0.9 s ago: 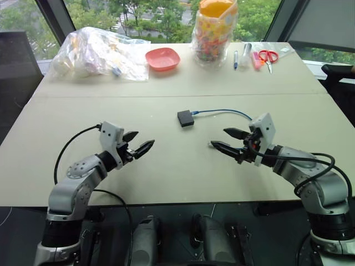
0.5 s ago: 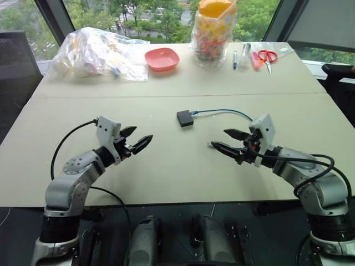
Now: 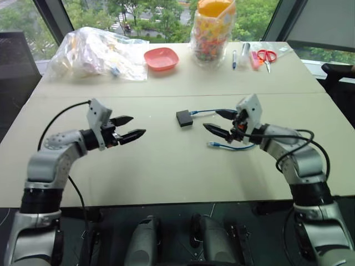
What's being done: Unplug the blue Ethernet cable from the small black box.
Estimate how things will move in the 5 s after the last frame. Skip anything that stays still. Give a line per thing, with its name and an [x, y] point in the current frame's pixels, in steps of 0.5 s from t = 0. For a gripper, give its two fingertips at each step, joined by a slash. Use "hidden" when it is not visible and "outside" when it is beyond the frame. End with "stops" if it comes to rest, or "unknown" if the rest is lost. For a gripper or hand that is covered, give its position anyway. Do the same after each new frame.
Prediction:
small black box: [185, 118] [181, 118] [179, 108] [177, 96] [176, 80] [177, 88] [177, 81] [179, 85] [181, 90] stops
blue Ethernet cable: [232, 127] [229, 127] [226, 124] [224, 118] [223, 106] [224, 111] [229, 103] [233, 104] [234, 107] stops
left gripper: [146, 130]/[134, 118] [150, 139]/[140, 124] [143, 129]/[131, 118] [142, 112]/[130, 106] [176, 89]/[170, 87] [180, 85]/[177, 85] [179, 77]/[176, 78] [180, 81]/[177, 82] [182, 86]/[179, 87] stops
right gripper: [203, 124]/[215, 111] [196, 117]/[204, 106] [194, 107]/[198, 100] [193, 93]/[194, 90] [192, 71]/[195, 69] [194, 82]/[196, 79] [193, 85]/[196, 89] [195, 81]/[197, 88] [186, 80]/[187, 87] stops

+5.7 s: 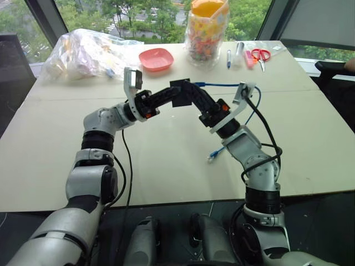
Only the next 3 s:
small black box: [181, 93] [181, 92] [177, 91] [165, 88] [183, 98] [189, 107] [187, 114]
blue Ethernet cable: [233, 108] [233, 108] [237, 107] [255, 112] [254, 124] [249, 132] [249, 131]
left gripper: [181, 89]/[178, 89] [181, 89]/[179, 89] [177, 87]/[175, 88] [166, 85]/[164, 85] [186, 97]/[182, 93] [191, 108]/[187, 103] [188, 114]/[179, 102]
right gripper: [184, 81]/[186, 87] [187, 80]/[189, 85] [198, 78]/[198, 82] [226, 81]/[227, 84] [231, 101]/[241, 98] [221, 106]/[241, 104] [219, 111]/[238, 111]

